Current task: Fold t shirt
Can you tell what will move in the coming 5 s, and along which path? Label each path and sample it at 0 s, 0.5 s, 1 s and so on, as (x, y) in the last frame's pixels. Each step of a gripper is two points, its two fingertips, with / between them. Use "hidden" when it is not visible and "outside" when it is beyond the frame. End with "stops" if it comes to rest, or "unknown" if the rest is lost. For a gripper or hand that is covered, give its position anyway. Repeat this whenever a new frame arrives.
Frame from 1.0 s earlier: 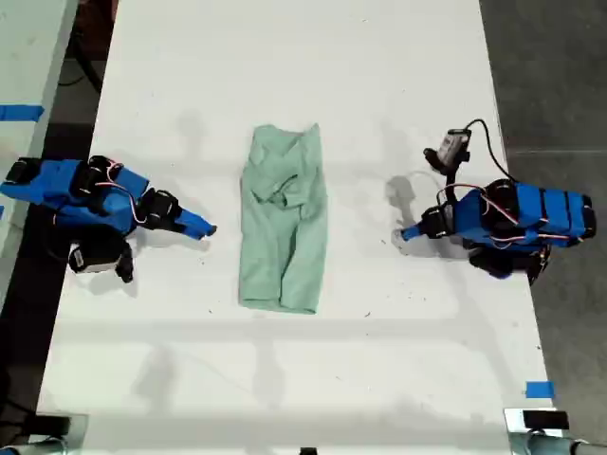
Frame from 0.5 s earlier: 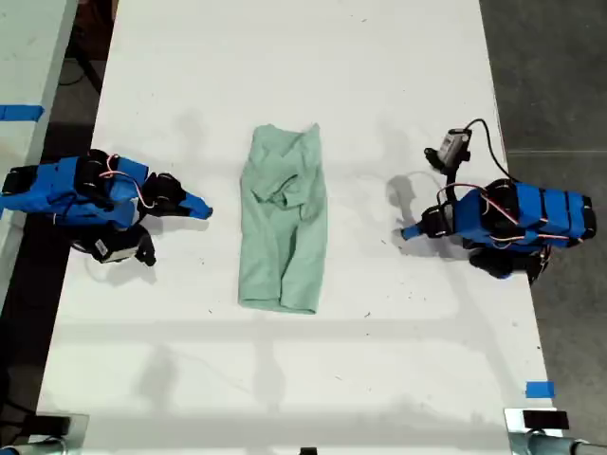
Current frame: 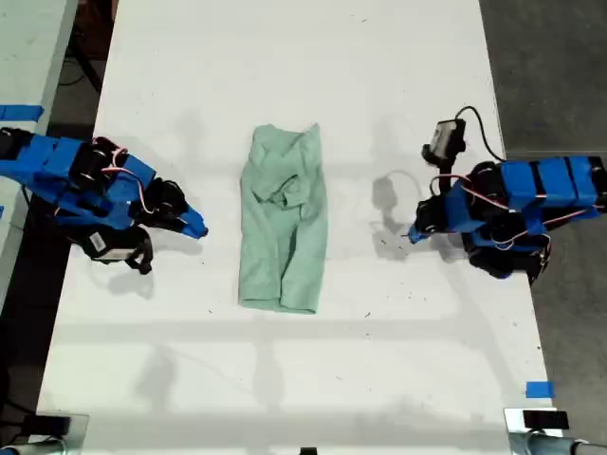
green t-shirt: (284, 219) (284, 219) (284, 219) (284, 219) (283, 215) (283, 206) (283, 196) (281, 182) (283, 173) (290, 166) (291, 166)
robot's left gripper: (204, 237)/(204, 237) (237, 264)/(251, 264) (242, 270)/(258, 270) (234, 282)/(250, 283) (255, 295)/(258, 295) (260, 296)/(260, 296) (259, 247)/(259, 247) (248, 159)/(248, 159) (246, 166)/(247, 166) (246, 145)/(263, 143) (226, 123)/(239, 116)
robot's right gripper: (415, 238)/(415, 238) (336, 267)/(318, 272) (326, 288)/(309, 288) (326, 290)/(309, 290) (322, 291)/(313, 292) (324, 288)/(323, 288) (295, 227)/(294, 227) (299, 155)/(298, 155) (307, 140)/(307, 140) (323, 135)/(306, 132) (374, 116)/(361, 113)

